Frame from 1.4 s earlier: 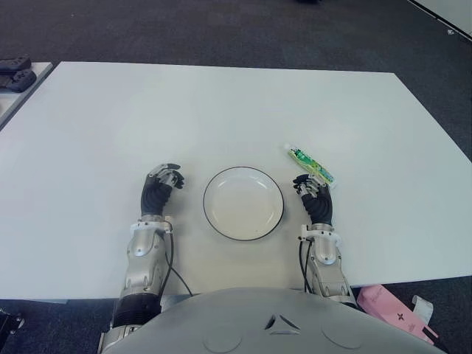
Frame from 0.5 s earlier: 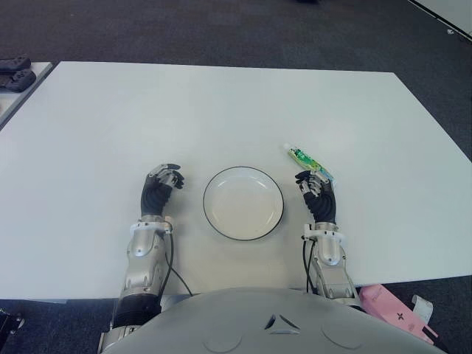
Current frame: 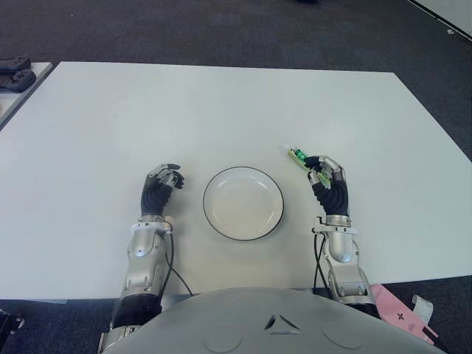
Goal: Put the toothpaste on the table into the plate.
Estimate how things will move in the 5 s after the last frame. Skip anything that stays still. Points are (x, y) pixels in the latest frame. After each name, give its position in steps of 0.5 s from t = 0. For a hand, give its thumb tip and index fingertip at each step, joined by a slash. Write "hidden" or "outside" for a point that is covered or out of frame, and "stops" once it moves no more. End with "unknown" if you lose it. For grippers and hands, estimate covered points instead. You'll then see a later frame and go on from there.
right robot hand: (310, 173)/(305, 160) (316, 150)/(318, 131) (322, 128)/(332, 102) (315, 123)/(321, 103) (306, 126)/(309, 109) (302, 134)/(304, 121) (297, 145)/(300, 131) (298, 163)/(299, 148) (298, 173)/(305, 157) (298, 176)/(309, 160) (298, 176)/(311, 161)

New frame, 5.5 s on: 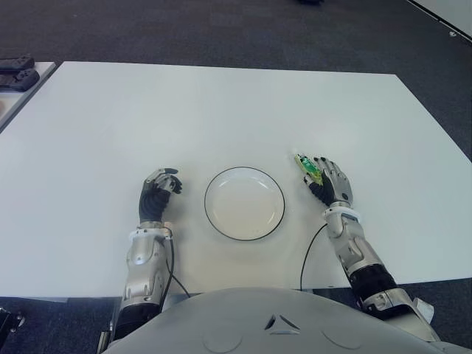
right robot hand: (305, 176)/(314, 158) (317, 166)/(325, 147) (313, 163)/(321, 143) (309, 159)/(317, 140) (300, 161)/(309, 144) (290, 164)/(299, 151) (289, 164)/(297, 153) (290, 164)/(298, 154) (291, 167)/(300, 155) (293, 171)/(302, 158) (294, 174)/(305, 159)

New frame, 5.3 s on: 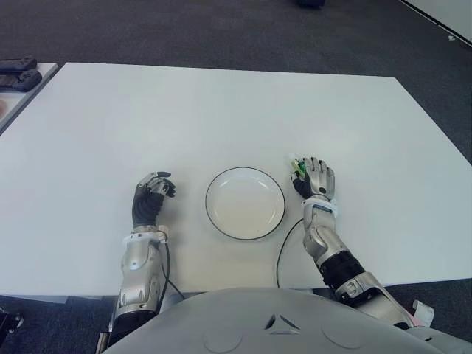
green toothpaste tube: (307, 176) (308, 174) (322, 174) (333, 176) (335, 177) (337, 179) (340, 181) (318, 169) (297, 170) (277, 171) (267, 179)
right robot hand: (294, 173)/(305, 159) (295, 171)/(305, 157) (304, 171)/(310, 158) (311, 171)/(315, 159) (312, 170)/(316, 160) (316, 171)/(318, 161) (320, 171)/(320, 161) (300, 164)/(296, 152) (280, 169)/(274, 158) (261, 175)/(252, 166) (251, 188)/(241, 177)

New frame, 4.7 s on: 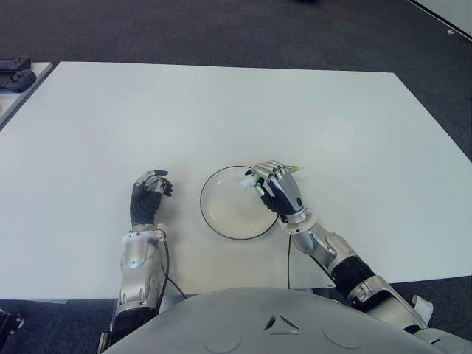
green toothpaste tube: (271, 176) (264, 182) (255, 193) (247, 204) stops
right robot hand: (256, 184)/(246, 173) (249, 191)/(238, 180) (240, 201)/(232, 180) (235, 211)/(231, 172) (235, 216)/(235, 171) (240, 204)/(252, 155) (251, 184)/(272, 148) (280, 167)/(288, 158) (302, 170)/(295, 161) (305, 173)/(298, 166) (307, 177)/(299, 171)

